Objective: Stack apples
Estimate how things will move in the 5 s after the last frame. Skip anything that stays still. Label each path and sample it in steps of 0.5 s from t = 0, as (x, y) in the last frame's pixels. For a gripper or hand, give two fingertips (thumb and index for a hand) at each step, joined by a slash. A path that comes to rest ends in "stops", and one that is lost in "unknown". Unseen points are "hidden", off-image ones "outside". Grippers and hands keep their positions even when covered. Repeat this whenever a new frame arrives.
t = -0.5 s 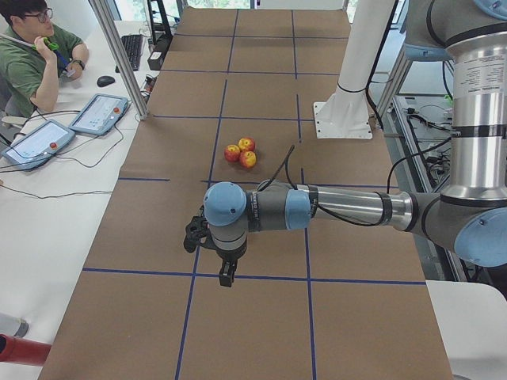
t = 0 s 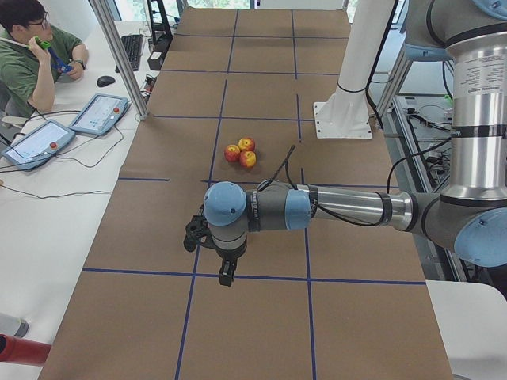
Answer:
red-yellow apple: hidden hidden (235, 223) (235, 223) (235, 223) (235, 223) (235, 223) (235, 220) (232, 202) (231, 182) (235, 157)
black robot gripper: (225, 285)/(229, 272) (219, 262)/(223, 249) (214, 240)/(218, 228) (220, 234)/(223, 222) (228, 232)/(231, 220) (232, 232)/(234, 221) (235, 233)/(237, 221) (236, 230)/(238, 218) (233, 212)/(234, 200) (232, 192)/(234, 181) (238, 166)/(238, 156)
human hand on the left: (39, 40)/(36, 37) (36, 40)/(33, 38) (33, 41)/(30, 38) (35, 42)/(33, 40) (38, 42)/(36, 40) (40, 42)/(40, 41) (43, 43)/(44, 42) (45, 44)/(48, 43) stops

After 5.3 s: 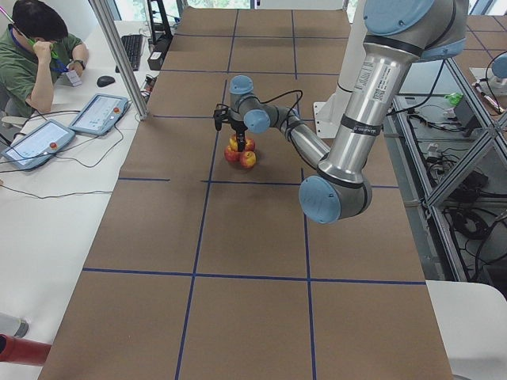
black robot gripper: (241, 150)/(241, 141) (242, 150)/(242, 141) (244, 150)/(244, 141) (245, 151)/(245, 141) (243, 150)/(243, 140) (228, 150)/(228, 140) (204, 179)/(202, 171) (204, 242)/(205, 236) (217, 292)/(221, 285) (238, 304)/(240, 294) (233, 301)/(236, 290)
human hand on the left: (47, 44)/(50, 44) (43, 43)/(44, 42) (39, 42)/(38, 40) (35, 41)/(31, 39) (32, 42)/(26, 39) (41, 41)/(38, 37) (46, 42)/(46, 39) (48, 44)/(50, 42) (45, 44)/(47, 43) (37, 44)/(36, 41) (38, 45)/(37, 43)

